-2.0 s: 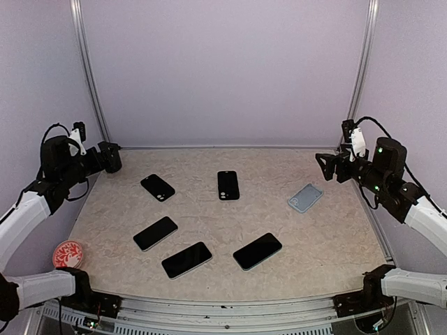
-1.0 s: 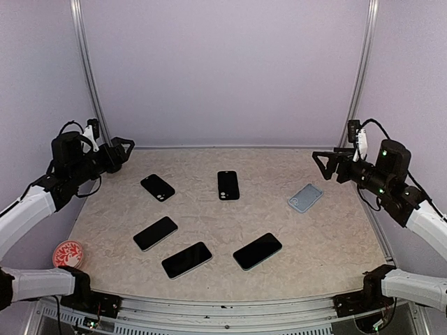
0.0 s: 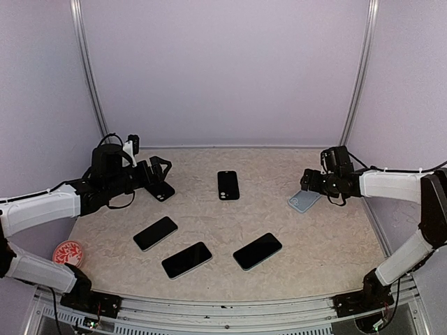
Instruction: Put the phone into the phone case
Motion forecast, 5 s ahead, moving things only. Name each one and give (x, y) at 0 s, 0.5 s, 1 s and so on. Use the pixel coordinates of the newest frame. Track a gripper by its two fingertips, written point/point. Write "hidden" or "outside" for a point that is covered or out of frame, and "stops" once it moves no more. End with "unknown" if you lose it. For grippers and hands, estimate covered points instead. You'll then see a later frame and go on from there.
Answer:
light blue phone case: (305, 198) (305, 198) (305, 198) (305, 198) (302, 198) (298, 198) (290, 197) (281, 197) (281, 206) (288, 215) (287, 214)
robot's left gripper: (149, 171)/(170, 164) (152, 174)/(172, 167) (152, 174)/(172, 167) (152, 174)/(172, 167) (152, 177)/(172, 170) (152, 180)/(172, 173) (153, 182)/(173, 175) (153, 182)/(172, 175) (154, 182)/(174, 175) (157, 185)/(176, 178) (159, 184)/(178, 177)
robot's right gripper: (302, 181)/(324, 186) (298, 179)/(317, 183) (296, 180)/(311, 184) (296, 186)/(310, 189) (295, 185)/(304, 187) (289, 187)/(292, 187) (278, 189)/(278, 189) (267, 196)/(268, 195) (270, 209)/(270, 208) (277, 222)/(282, 213) (290, 226)/(304, 207)

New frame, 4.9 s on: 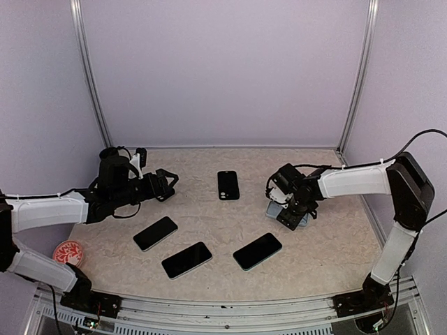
light blue phone case: (287, 214) (287, 214) (284, 207) (281, 202) stops
robot's left gripper: (158, 184)/(177, 177) (162, 180)/(181, 173) (164, 177)/(185, 170) (159, 182)/(180, 177) (205, 193)/(226, 206) (239, 218)/(255, 240) (247, 232)/(261, 256) (245, 241)/(257, 266) (249, 243)/(259, 264) stops
robot's right gripper: (285, 224)/(298, 206) (295, 226)/(313, 207) (301, 214)/(320, 197) (291, 210)/(311, 194) (286, 208)/(310, 195) (278, 208)/(301, 198) (277, 204)/(300, 194) (279, 201)/(303, 192) (280, 201)/(303, 193) (281, 208)/(304, 201) (279, 210)/(303, 204)

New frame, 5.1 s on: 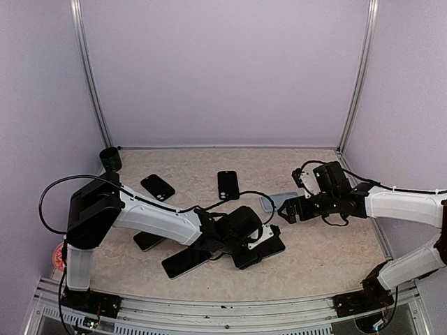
black phone: (259, 252) (258, 250) (254, 245) (254, 245) (254, 245) (254, 245) (256, 245) (257, 245) (257, 244) (258, 241) (261, 238)
robot's left gripper: (251, 245)/(259, 261) (251, 245)/(257, 258) (246, 242)/(253, 254) (240, 234)/(253, 258) (243, 227)/(253, 251) (244, 236)/(253, 260) (247, 238)/(254, 259) (249, 239)/(255, 257) (245, 236)/(252, 254) (247, 233)/(254, 252) (249, 232)/(257, 251)
robot's right gripper: (279, 212)/(302, 206) (278, 217)/(298, 214) (276, 218)/(294, 218) (275, 220)/(293, 221) (276, 219)/(294, 218) (277, 219)/(295, 218) (277, 219)/(295, 218) (277, 218)/(296, 217) (277, 221)/(296, 221) (273, 226)/(289, 227) (271, 225)/(284, 228)

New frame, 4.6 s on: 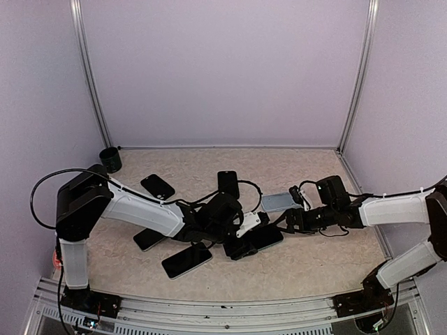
black phone: (258, 241) (262, 238) (265, 235) (265, 235) (266, 232) (267, 217) (272, 206) (274, 194) (272, 193) stops
robot's left gripper: (248, 233)/(256, 251) (250, 231)/(258, 250) (253, 230)/(261, 250) (253, 230)/(261, 250) (252, 218)/(265, 245) (241, 194)/(259, 212) (240, 184)/(248, 189) (251, 193)/(254, 191) (259, 193)/(260, 191) (260, 197)/(261, 196) (260, 197)/(261, 197)
robot's right gripper: (273, 226)/(289, 227) (270, 226)/(283, 228) (270, 227)/(278, 229) (271, 229)/(274, 230) (272, 230)/(273, 231) (275, 209)/(276, 209) (283, 199)/(283, 199) (287, 189)/(287, 188) (284, 187)/(284, 187) stops

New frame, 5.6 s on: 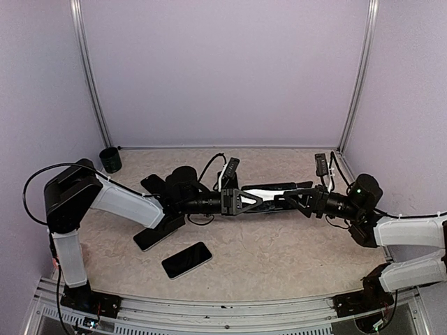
light blue phone case: (281, 202) (281, 202) (281, 202) (281, 202) (281, 202) (281, 202) (280, 203) (274, 213) (272, 218) (270, 221) (267, 222)
black phone: (270, 198) (261, 195) (255, 193) (250, 191) (246, 194) (242, 196) (238, 197) (231, 199) (233, 204) (239, 208) (247, 210)
robot's left gripper: (261, 201)/(261, 201) (254, 198)/(255, 197) (253, 188)/(253, 188) (246, 194)/(247, 193) (244, 196)/(245, 195) (238, 198)/(239, 198) (235, 199)/(236, 198) (229, 201)/(230, 200) (228, 205)/(229, 204) (237, 207)/(238, 206) (244, 215)/(245, 214)
robot's right gripper: (284, 194)/(285, 187) (286, 185)/(291, 179) (291, 169)/(303, 172) (291, 162)/(307, 169) (286, 177)/(301, 184) (285, 185)/(300, 191) (281, 187)/(294, 190) (269, 195)/(283, 197) (276, 208)/(291, 211) (278, 213)/(292, 218) (275, 212)/(291, 218)

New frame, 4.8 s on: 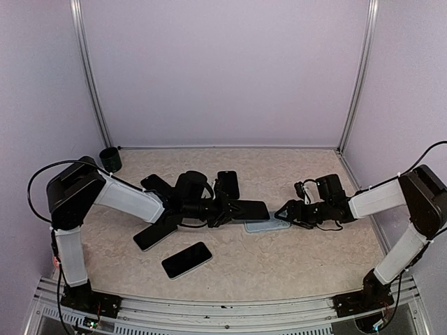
black phone: (244, 210) (250, 210) (252, 215) (255, 216) (256, 216) (257, 216) stops
robot's left gripper: (243, 213)/(244, 212) (248, 213)/(249, 212) (252, 217)/(253, 216) (255, 219)/(256, 218) (255, 219)/(256, 218) (255, 219)/(256, 218) (256, 220)/(257, 219) (257, 219)/(257, 218) (259, 220)/(260, 219) (259, 220)/(260, 219) (256, 222)/(257, 221)
robot's right gripper: (275, 215)/(290, 220) (274, 206)/(291, 212) (274, 206)/(289, 213) (273, 207)/(288, 215) (277, 207)/(292, 215) (275, 209)/(289, 217) (272, 209)/(286, 215) (269, 209)/(284, 215) (268, 209)/(283, 215) stops

